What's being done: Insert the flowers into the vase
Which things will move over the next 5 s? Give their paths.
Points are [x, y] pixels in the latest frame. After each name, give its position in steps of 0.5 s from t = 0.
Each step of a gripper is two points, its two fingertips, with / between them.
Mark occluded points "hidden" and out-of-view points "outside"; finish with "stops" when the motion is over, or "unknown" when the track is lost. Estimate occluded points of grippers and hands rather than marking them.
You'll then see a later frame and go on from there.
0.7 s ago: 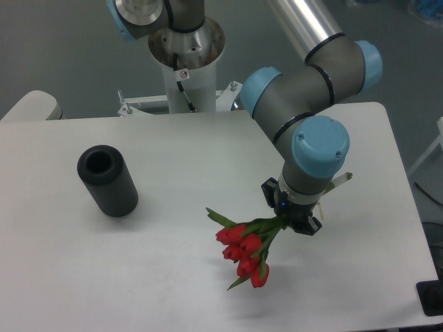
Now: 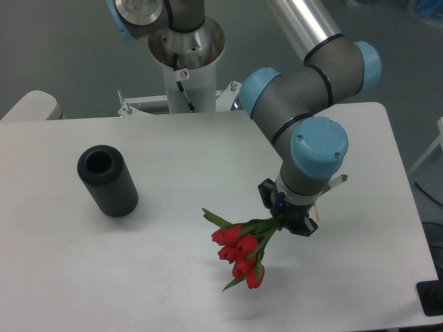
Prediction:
bouquet of red tulips: [260, 235] [225, 242] [187, 245] [130, 201] [80, 147] [68, 135] [57, 124] [48, 115] [58, 132] [78, 145] [96, 151]
gripper: [279, 223]/[279, 223] [257, 227]/[257, 227] [210, 229]/[210, 229] [152, 205]/[152, 205] [96, 155]/[96, 155] [73, 129]/[73, 129] [63, 125]/[63, 125] [61, 139]/[61, 139] [71, 155]/[69, 151] [86, 172]/[75, 145] [110, 177]/[90, 139]

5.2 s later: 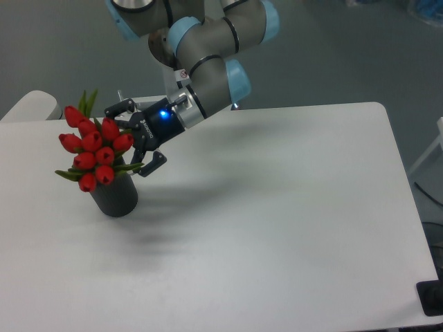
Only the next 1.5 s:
gripper: [114, 176]/[94, 139] [142, 176]/[119, 142] [230, 186]/[197, 157] [321, 190]/[286, 169]

